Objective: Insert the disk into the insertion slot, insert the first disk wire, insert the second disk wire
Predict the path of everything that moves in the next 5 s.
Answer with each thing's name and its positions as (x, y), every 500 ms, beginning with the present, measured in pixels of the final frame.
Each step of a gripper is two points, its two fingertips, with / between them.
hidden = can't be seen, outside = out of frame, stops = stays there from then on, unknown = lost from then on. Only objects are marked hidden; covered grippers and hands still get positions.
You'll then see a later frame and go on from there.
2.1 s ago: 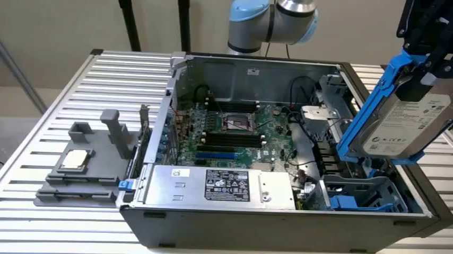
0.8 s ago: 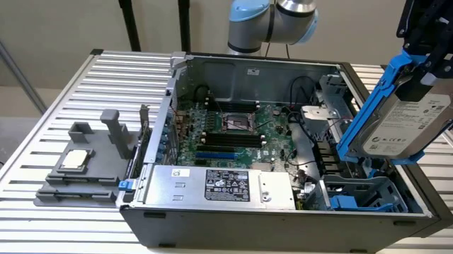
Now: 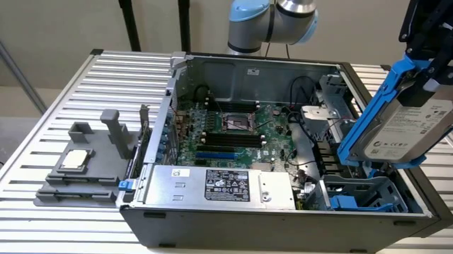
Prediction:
hard disk in blue caddy: (402, 120) (402, 127) (399, 133) (397, 138) (395, 143) (391, 150) (391, 151) (390, 153) stops
gripper: (398, 89)/(409, 102) (399, 96)/(410, 109) (396, 102)/(406, 116) (393, 109)/(403, 123) (390, 115)/(400, 130) (387, 122)/(396, 136) (385, 123)/(395, 138) (385, 126)/(394, 140) (385, 128)/(394, 143) stops

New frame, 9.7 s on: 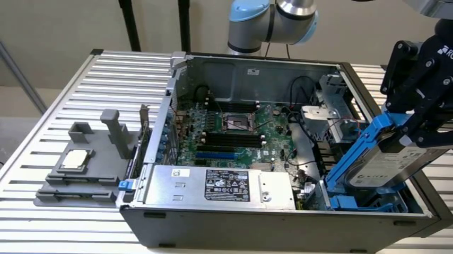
gripper: (380, 132)/(389, 147) (381, 134)/(390, 149) (381, 135)/(390, 151) (380, 136)/(389, 151) (379, 137)/(388, 152) (378, 136)/(386, 151) (377, 136)/(385, 151) (377, 137)/(385, 152) stops

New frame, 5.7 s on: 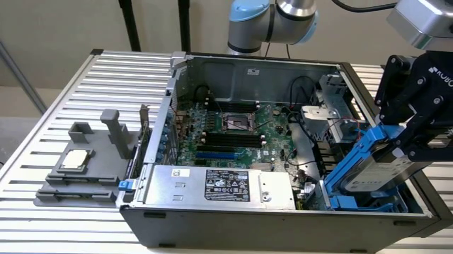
hard disk in blue caddy: (377, 164) (370, 174) (352, 195) (349, 200) (346, 203) stops
gripper: (374, 141)/(382, 157) (373, 143)/(381, 158) (371, 140)/(382, 161) (371, 141)/(382, 162) (370, 141)/(381, 162) (371, 141)/(382, 162) (370, 141)/(382, 162) (372, 141)/(383, 162) (385, 143)/(397, 164) (396, 148)/(409, 168) (405, 153)/(418, 173)

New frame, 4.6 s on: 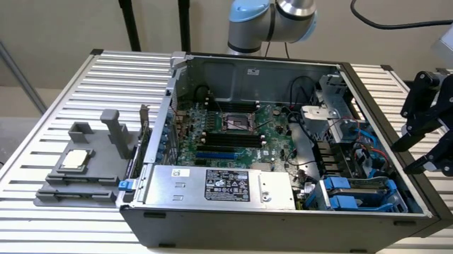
gripper: (398, 149)/(411, 169) (405, 154)/(418, 174) (401, 157)/(414, 177) (395, 161)/(408, 180) (385, 163)/(394, 178) (379, 162)/(384, 170) (371, 157)/(376, 165) (369, 155)/(374, 164) (367, 154)/(374, 166) (363, 156)/(370, 169) (365, 159)/(372, 172)

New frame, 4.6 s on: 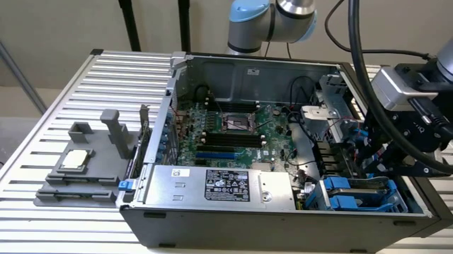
gripper: (363, 157)/(370, 169) (366, 160)/(373, 173) (372, 164)/(379, 177) (378, 168)/(385, 182) (383, 170)/(390, 184) (382, 170)/(389, 184) (381, 169)/(387, 183) (380, 169)/(387, 182) (381, 171)/(385, 179) (382, 173)/(384, 177) (377, 172)/(379, 176)

